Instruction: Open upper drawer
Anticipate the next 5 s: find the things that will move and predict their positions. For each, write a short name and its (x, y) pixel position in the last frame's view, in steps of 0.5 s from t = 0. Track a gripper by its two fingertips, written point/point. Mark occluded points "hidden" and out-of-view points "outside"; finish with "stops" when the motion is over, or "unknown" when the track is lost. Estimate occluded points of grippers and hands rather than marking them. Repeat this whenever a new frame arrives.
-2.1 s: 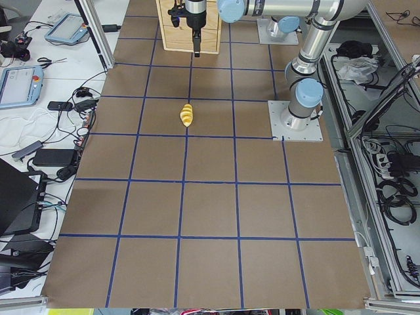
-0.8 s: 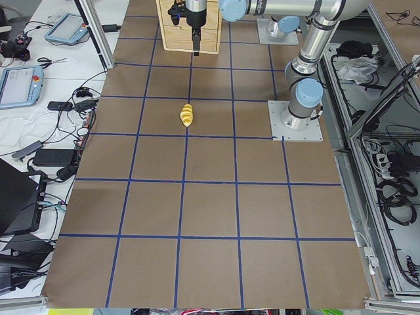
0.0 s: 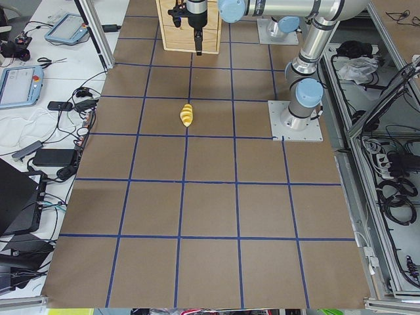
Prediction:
black robot gripper: (199, 55)/(199, 52) (190, 46)/(190, 43) (188, 41)/(188, 38) (186, 36)/(186, 33) (185, 31)/(185, 28) (185, 30)/(185, 27) (186, 29)/(186, 26) (186, 30)/(186, 27) stops

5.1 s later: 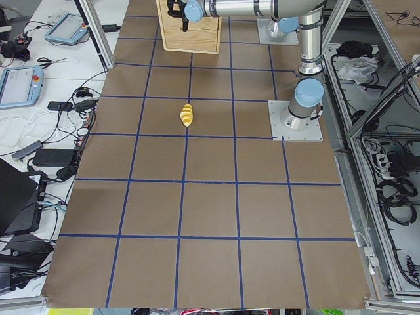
wooden drawer with black handle: (188, 13) (188, 14) (188, 15) (188, 17) (188, 18) (187, 19) (187, 20) (187, 21) stops
black robot gripper: (184, 32)/(185, 30) (183, 34)/(183, 31) (181, 35)/(181, 33) (179, 37)/(180, 34) (178, 38)/(179, 36) (177, 40)/(178, 37) (176, 41)/(176, 39) (174, 43)/(175, 40) (173, 44)/(173, 41) stops

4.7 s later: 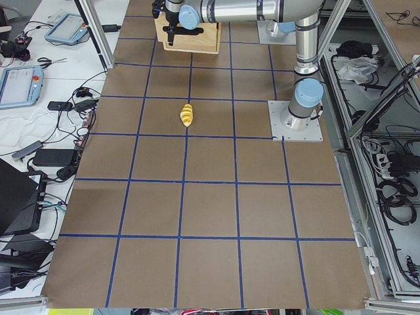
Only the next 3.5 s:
black robot gripper: (171, 45)/(171, 43) (170, 46)/(170, 43) (169, 47)/(170, 44) (168, 47)/(169, 45) (172, 45)/(172, 42) (173, 46)/(173, 44) (175, 50)/(175, 47) (181, 56)/(181, 53)

